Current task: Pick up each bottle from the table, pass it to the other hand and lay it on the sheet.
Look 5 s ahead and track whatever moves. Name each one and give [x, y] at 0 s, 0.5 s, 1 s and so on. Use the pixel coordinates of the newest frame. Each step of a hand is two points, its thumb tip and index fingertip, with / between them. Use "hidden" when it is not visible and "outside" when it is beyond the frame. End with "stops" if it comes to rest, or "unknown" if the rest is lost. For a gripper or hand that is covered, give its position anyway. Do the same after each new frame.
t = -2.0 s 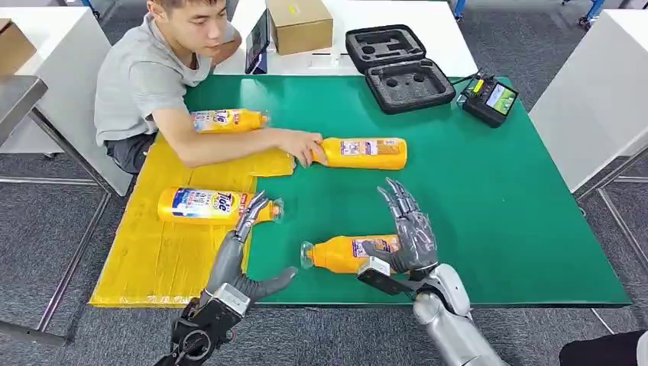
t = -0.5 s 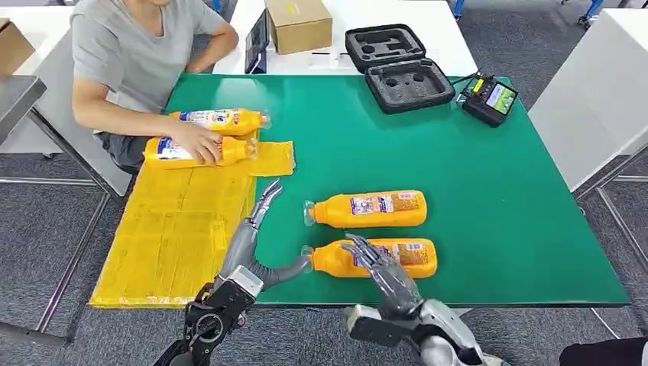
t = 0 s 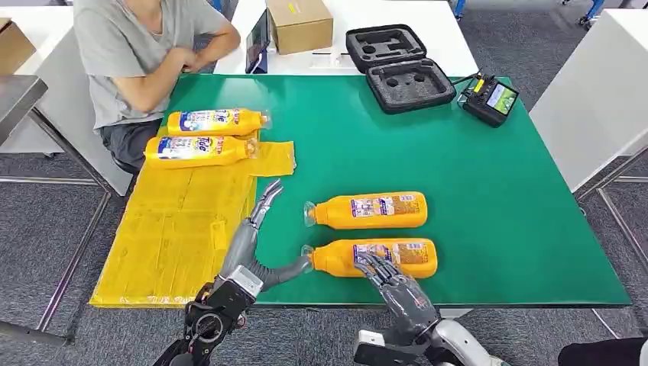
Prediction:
orange detergent bottle: [371, 258] [371, 258] [371, 258] [371, 258] [371, 258] [370, 257] [370, 251] [369, 242] [368, 240] [367, 236] [368, 227]
left robot hand: [310, 259]/[281, 187] [306, 260]/[277, 189] [303, 262]/[272, 191] [300, 262]/[268, 193] [300, 260]/[268, 190] [300, 258]/[269, 188] [299, 260]/[269, 190] [299, 260]/[268, 192] [299, 255]/[263, 189] [303, 253]/[265, 189] [322, 261]/[291, 200]
right robot hand: [364, 333]/[355, 264] [372, 317]/[362, 253] [379, 302]/[369, 243] [386, 289]/[376, 234] [390, 287]/[383, 232] [394, 284]/[390, 229] [398, 273]/[394, 223] [398, 266]/[395, 225] [390, 272]/[393, 231] [382, 274]/[391, 233] [378, 264]/[394, 224]

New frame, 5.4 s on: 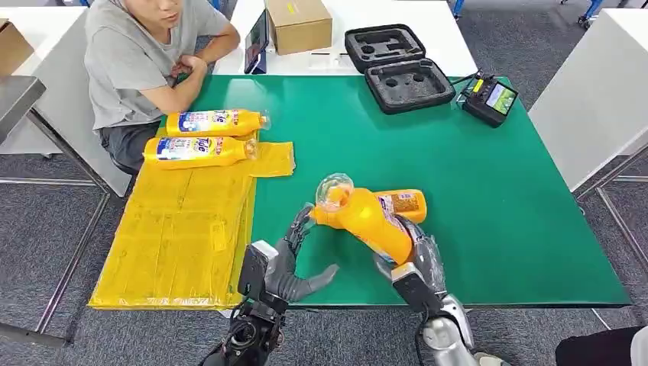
orange detergent bottle: [369, 220] [358, 215] [334, 213] [319, 214] [309, 216] [302, 217] [291, 200] [259, 181] [221, 172] [185, 176] [116, 151]
left robot hand: [336, 267]/[312, 209] [339, 268]/[312, 212] [337, 248]/[298, 205] [339, 246]/[297, 209] [341, 247]/[299, 215] [335, 243]/[294, 214] [319, 228]/[277, 202] [290, 207]/[246, 186] [246, 197]/[207, 172] [176, 198]/[183, 154] [110, 174]/[126, 130]
right robot hand: [376, 257]/[397, 216] [367, 253]/[388, 212] [345, 253]/[366, 218] [338, 258]/[354, 218] [334, 263]/[345, 217] [327, 261]/[338, 215] [318, 269]/[333, 211] [313, 280]/[328, 220] [311, 284]/[328, 225] [304, 284]/[325, 224] [297, 282]/[317, 220]

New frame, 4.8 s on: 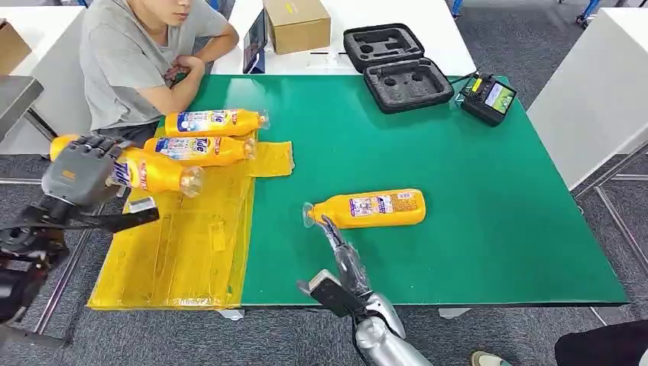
orange detergent bottle: [124, 165] [104, 129] [160, 165] [184, 180] [208, 195] [224, 202] [226, 197] [226, 198] stops
left robot hand: [117, 187]/[132, 145] [98, 154]/[116, 107] [148, 182]/[167, 141] [177, 197]/[193, 156] [205, 212]/[219, 172] [225, 219]/[235, 177] [230, 212]/[237, 163] [238, 223]/[233, 169] [247, 238]/[227, 179] [259, 243]/[229, 180] [273, 240]/[236, 176]
right robot hand: [299, 283]/[319, 221] [296, 281]/[315, 218] [296, 280]/[314, 217] [294, 282]/[313, 218] [293, 283]/[312, 219] [292, 285]/[310, 219] [292, 286]/[309, 219] [297, 285]/[317, 219] [305, 284]/[326, 221] [345, 272]/[357, 213] [407, 253]/[401, 200]
human hand on the right: [173, 68]/[166, 79] [173, 68]/[166, 79] [173, 68]/[166, 79] [175, 68]/[168, 79] [177, 69]/[170, 80] [178, 69]/[171, 80] [177, 69]/[170, 80] [176, 68]/[170, 80] [176, 68]/[169, 79] [179, 66]/[173, 77] [185, 64]/[179, 73]

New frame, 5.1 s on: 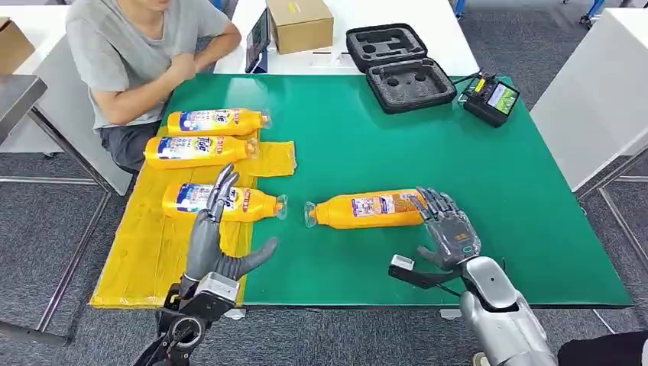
orange detergent bottle: [224, 202] [224, 202] [224, 202] [224, 202] [224, 202] [224, 202] [216, 200] [208, 197] [200, 195] [193, 189] [191, 188]
orange detergent bottle: [367, 208] [367, 208] [367, 208] [367, 208] [367, 208] [367, 208] [367, 207] [367, 206] [367, 204] [365, 192] [356, 188]
left robot hand: [275, 240]/[238, 175] [283, 231]/[244, 162] [280, 228]/[241, 165] [280, 227]/[241, 165] [279, 225]/[241, 165] [280, 228]/[243, 167] [279, 227]/[241, 166] [278, 226]/[238, 165] [277, 225]/[236, 165] [275, 228]/[229, 172] [294, 236]/[254, 181]
right robot hand: [419, 249]/[410, 197] [418, 235]/[411, 183] [400, 224]/[392, 174] [393, 230]/[385, 179] [386, 236]/[379, 185] [390, 235]/[385, 186] [390, 233]/[387, 188] [390, 231]/[390, 190] [391, 228]/[393, 192] [380, 231]/[394, 190] [368, 231]/[386, 189]
human hand on the left: [188, 55]/[194, 63] [184, 51]/[192, 57] [190, 55]/[183, 59] [190, 55]/[183, 59] [190, 55]/[182, 59] [190, 55]/[182, 59] [186, 95]/[182, 103] [182, 135]/[181, 148] [178, 176]/[180, 192] [165, 81]/[172, 93] [168, 61]/[176, 70]

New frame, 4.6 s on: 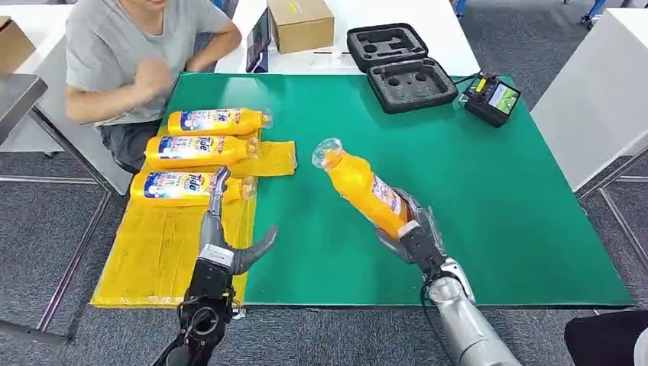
orange detergent bottle: [364, 190] [354, 188] [343, 185] [328, 192] [325, 196] [317, 201] [308, 205] [306, 206] [304, 205] [301, 204] [298, 204]
left robot hand: [274, 228]/[228, 173] [299, 238]/[261, 183] [324, 247]/[294, 192] [342, 245]/[309, 203] [341, 242]/[305, 202] [339, 238]/[301, 203] [337, 233]/[296, 203] [337, 235]/[295, 203] [335, 232]/[291, 202] [331, 231]/[285, 202] [328, 230]/[279, 200]
right robot hand: [378, 232]/[394, 190] [365, 231]/[384, 188] [353, 231]/[375, 186] [341, 245]/[361, 195] [334, 250]/[355, 199] [323, 254]/[345, 202] [311, 257]/[334, 206] [307, 259]/[331, 207] [306, 259]/[330, 208] [303, 261]/[327, 209] [293, 267]/[323, 204]
human hand on the left: [162, 62]/[170, 73] [169, 61]/[177, 70] [177, 61]/[184, 66] stops
human hand on the right: [191, 62]/[186, 70] [183, 61]/[178, 70] [175, 61]/[171, 71] stops

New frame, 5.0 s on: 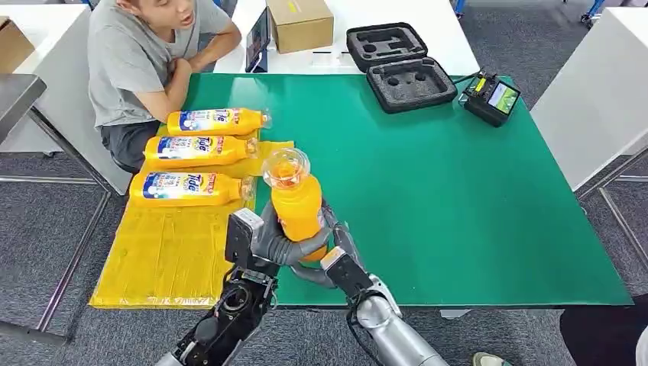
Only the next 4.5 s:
orange detergent bottle: [298, 204] [262, 190] [246, 194] [230, 198] [214, 213] [199, 230] [183, 246] [190, 244] [203, 236] [216, 229]
left robot hand: [328, 230]/[279, 200] [300, 212]/[245, 192] [263, 217]/[239, 184] [226, 222]/[232, 176] [207, 236]/[222, 189] [192, 251]/[210, 207] [177, 267]/[199, 225] [185, 265]/[206, 223] [199, 258]/[218, 216] [213, 251]/[229, 209]
right robot hand: [293, 267]/[323, 204] [280, 282]/[302, 212] [280, 291]/[298, 222] [279, 300]/[294, 232] stops

